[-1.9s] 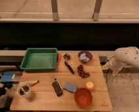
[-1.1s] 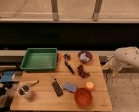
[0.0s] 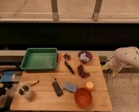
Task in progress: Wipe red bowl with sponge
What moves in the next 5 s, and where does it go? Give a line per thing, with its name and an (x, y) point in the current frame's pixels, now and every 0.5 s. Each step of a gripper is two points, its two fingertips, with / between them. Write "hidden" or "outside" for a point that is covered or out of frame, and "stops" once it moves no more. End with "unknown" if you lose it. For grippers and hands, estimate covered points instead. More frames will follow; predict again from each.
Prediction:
robot's right gripper: (103, 68)/(115, 75) (102, 68)/(114, 74) (91, 69)/(103, 72) (78, 75)/(90, 74) (78, 75)/(90, 74) (69, 80)/(81, 76) (66, 84)/(77, 79) (67, 87)/(77, 82) (67, 88)/(77, 83) (68, 89)/(78, 83) (71, 90)/(80, 84)

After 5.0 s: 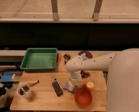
blue sponge: (71, 88) (71, 88) (72, 87) (72, 85) (74, 84) (81, 83) (86, 88) (87, 94) (88, 93) (86, 91) (82, 91)
red bowl: (83, 97) (83, 97) (83, 97) (83, 97) (83, 97) (83, 97) (83, 97) (83, 97) (83, 97) (85, 97) (88, 97)
robot's right gripper: (71, 90)/(80, 84) (70, 91)/(79, 85) (69, 92)/(76, 87) (72, 89)/(73, 88) (74, 83)/(75, 83) (81, 82)/(82, 81) (85, 86)/(86, 86) (88, 94)/(89, 93) (90, 93)/(91, 93) (87, 89)/(88, 89) (82, 89)/(83, 89)

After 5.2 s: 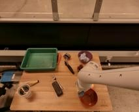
blue sponge: (81, 92) (87, 98) (91, 95) (91, 96) (91, 98) (90, 100) (92, 99) (91, 95) (86, 92) (89, 94) (92, 96)
robot's right gripper: (81, 90)/(82, 90) (87, 96)/(88, 96) (93, 95)/(94, 95) (90, 90)/(91, 90) (87, 92)/(88, 92) (89, 98)/(90, 98) (93, 98)/(94, 98) (92, 92)/(93, 92) (87, 90)/(88, 90) (88, 98)/(89, 98) (92, 98)/(93, 98)

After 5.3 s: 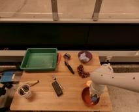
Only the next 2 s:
blue sponge: (94, 97) (91, 93) (85, 93) (90, 98) (96, 97)
red bowl: (91, 96) (93, 93) stops
orange fruit: (90, 84) hidden hidden (89, 81) (89, 81)
robot's right gripper: (94, 96)/(96, 96) (93, 91)/(94, 91) (84, 91)/(85, 91) (91, 97)/(92, 97) (97, 97)/(98, 97)

